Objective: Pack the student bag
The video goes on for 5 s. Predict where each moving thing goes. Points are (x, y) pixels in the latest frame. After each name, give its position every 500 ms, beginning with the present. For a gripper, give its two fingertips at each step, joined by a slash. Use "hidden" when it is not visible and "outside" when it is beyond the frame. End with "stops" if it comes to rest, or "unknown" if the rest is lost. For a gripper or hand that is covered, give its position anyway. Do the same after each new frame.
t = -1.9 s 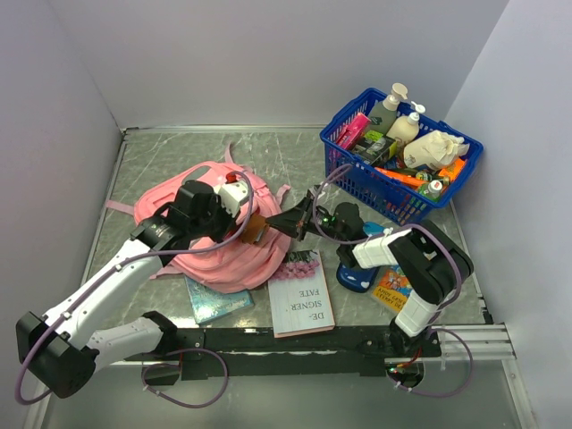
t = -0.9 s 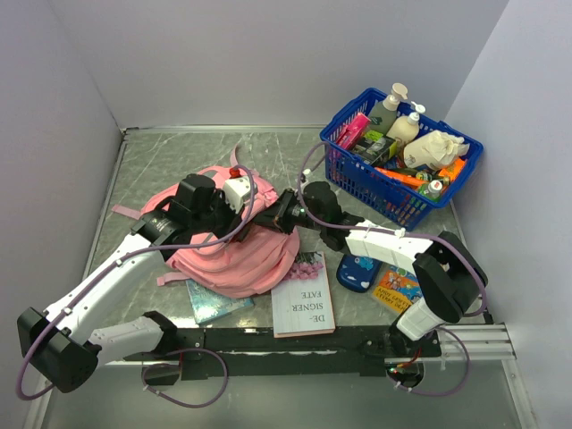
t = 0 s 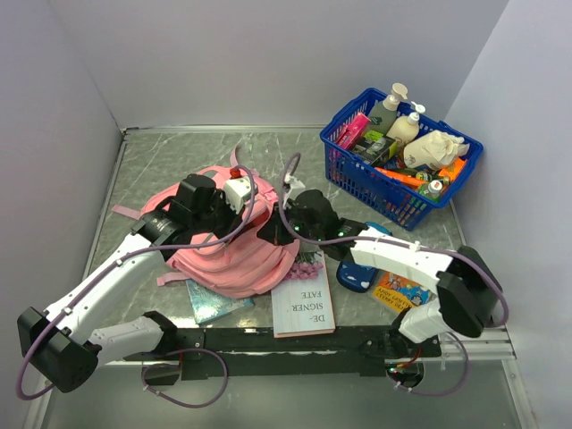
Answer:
pink backpack: (225, 231) (224, 232) (223, 232) (221, 231) (220, 231) (221, 225) (226, 224) (230, 225) (229, 226) (229, 227) (237, 215)
robot's left gripper: (244, 224)/(244, 224) (238, 210)/(252, 225) (206, 218)/(219, 239) (207, 244)/(214, 271) (210, 245)/(215, 271) (220, 251)/(221, 254) (232, 239)/(232, 241) (233, 240)/(233, 241) (233, 241)/(233, 243) (232, 246)/(232, 247) (222, 241)/(223, 242)
robot's right gripper: (258, 234)/(258, 234) (267, 238)/(275, 235) (269, 250)/(293, 240) (256, 247)/(275, 238) (258, 249)/(279, 241) (253, 251)/(272, 243) (243, 252)/(260, 244) (239, 249)/(253, 241) (246, 243)/(246, 243) (264, 237)/(265, 237) (280, 222)/(281, 222)

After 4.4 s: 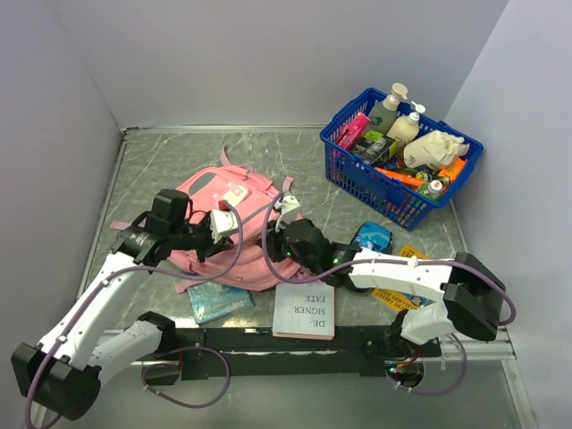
pink backpack: (228, 228) (236, 217) (242, 208) (242, 209) (241, 210) (241, 213) (240, 215) (238, 220) (240, 226) stops
white book with pink flowers: (306, 296) (307, 299) (308, 301) (310, 303) stops
robot's left gripper: (233, 244)/(233, 246) (225, 244)/(226, 246) (210, 215)/(218, 226) (247, 227)/(251, 241) (253, 231)/(255, 240) (255, 235)/(255, 235) (247, 241)/(247, 241) (247, 238)/(247, 238) (245, 238)/(245, 238) stops
robot's right gripper: (262, 239)/(262, 239) (280, 223)/(281, 222) (274, 233)/(274, 232) (275, 233)/(275, 233) (279, 235)/(279, 235) (284, 230)/(284, 230) (301, 218)/(301, 218) (283, 228)/(291, 221) (276, 237)/(281, 228) (277, 240)/(277, 240) (288, 234)/(288, 234)

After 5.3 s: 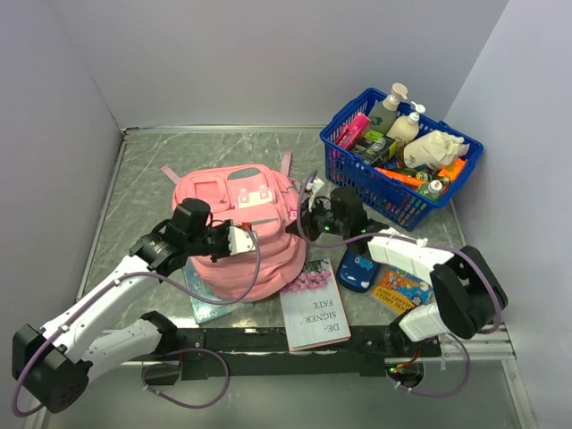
pink backpack: (241, 228) (233, 231) (237, 237) (237, 238) (236, 238) (235, 239) (236, 238) (236, 238) (236, 236) (235, 240) (235, 241)
robot's left gripper: (245, 243)/(245, 243) (241, 248)/(241, 248) (239, 257)/(239, 257) (235, 259)/(235, 259) (235, 268)/(235, 270) (236, 267)/(236, 269) (254, 251)/(254, 260) (261, 252)/(262, 274) (260, 257)/(260, 257) (253, 250)/(253, 250) (254, 256)/(254, 256)
robot's right gripper: (288, 227)/(288, 227) (279, 222)/(280, 222) (288, 206)/(302, 199) (288, 217)/(298, 214) (283, 224)/(291, 223) (283, 224)/(283, 224) (283, 223)/(283, 223) (284, 224)/(284, 224) (280, 224)/(291, 222) (281, 218)/(290, 217) (279, 223)/(288, 224)

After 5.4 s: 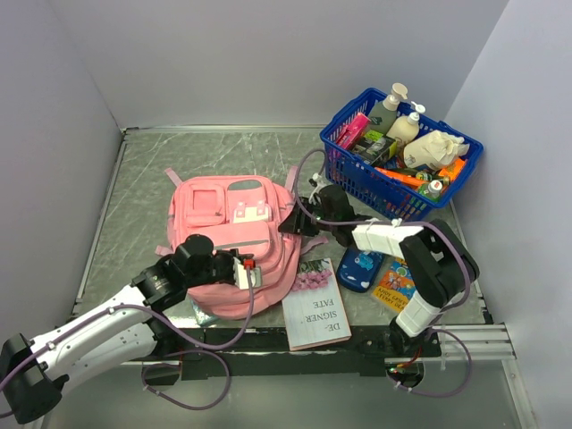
pink backpack: (234, 242) (235, 241) (236, 239) (239, 237) (243, 234) (241, 234) (236, 235) (231, 240) (226, 245) stops
robot's left gripper: (253, 258)/(253, 258) (253, 258)/(253, 258) (254, 256)/(254, 256) (252, 247)/(252, 247) (253, 241)/(253, 241) (251, 245)/(251, 245) (247, 251)/(247, 251) (241, 252)/(241, 252) (236, 251)/(236, 251) (234, 254)/(234, 254) (233, 249)/(233, 249)
robot's right gripper: (278, 228)/(287, 229) (279, 225)/(279, 225) (282, 221)/(283, 221) (286, 218)/(286, 218) (295, 222)/(296, 222) (288, 240)/(291, 240) (293, 236)/(298, 233) (290, 231)/(299, 213) (279, 239)/(283, 222) (270, 241)/(271, 232) (266, 243)/(268, 232)

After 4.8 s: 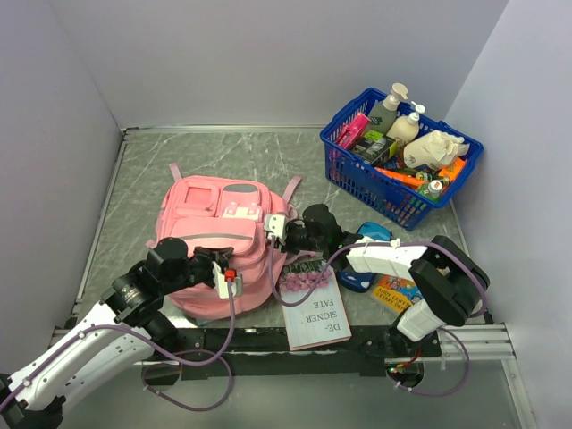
robot's left gripper: (233, 251)/(233, 251) (233, 246)/(233, 246) (232, 244)/(232, 244) (229, 252)/(229, 252) (232, 256)/(233, 260) (245, 256)/(245, 263) (257, 251)/(258, 270) (249, 256)/(249, 256) (248, 248)/(248, 248) (248, 242)/(248, 242) (248, 238)/(248, 238)
robot's right gripper: (267, 242)/(268, 235) (263, 242)/(265, 232) (267, 244)/(267, 244) (271, 248)/(277, 236) (258, 236)/(264, 224) (265, 232)/(271, 223) (262, 234)/(268, 227) (265, 231)/(273, 225) (263, 225)/(270, 224) (263, 223)/(268, 224) (268, 226)/(271, 226)

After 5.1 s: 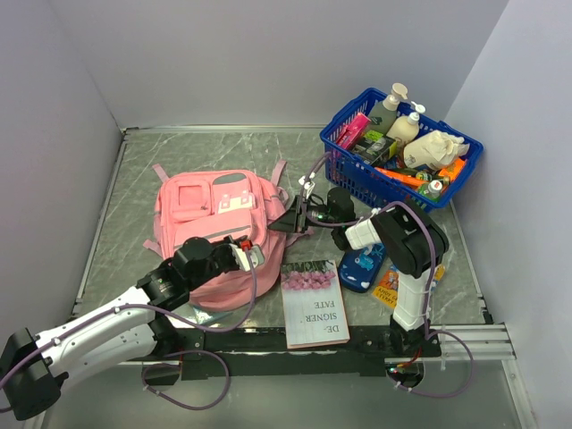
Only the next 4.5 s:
pink backpack: (221, 237) (221, 237) (221, 237) (221, 237) (221, 235) (223, 230) (224, 224) (219, 220) (221, 212) (221, 210)
robot's left gripper: (248, 238)/(248, 238) (247, 238)/(247, 238) (247, 239)/(247, 239) (247, 239)/(247, 239) (247, 238)/(247, 238) (254, 229)/(254, 229) (268, 209)/(268, 209) (263, 194)/(263, 194) (254, 169)/(254, 169) (256, 167)/(256, 167)
robot's right gripper: (268, 226)/(271, 226) (270, 232)/(274, 229) (265, 236)/(270, 230) (265, 234)/(266, 233) (270, 236)/(270, 236) (269, 247)/(269, 247) (276, 237)/(276, 237) (264, 234)/(264, 234) (243, 247)/(243, 247) (217, 246)/(218, 244)

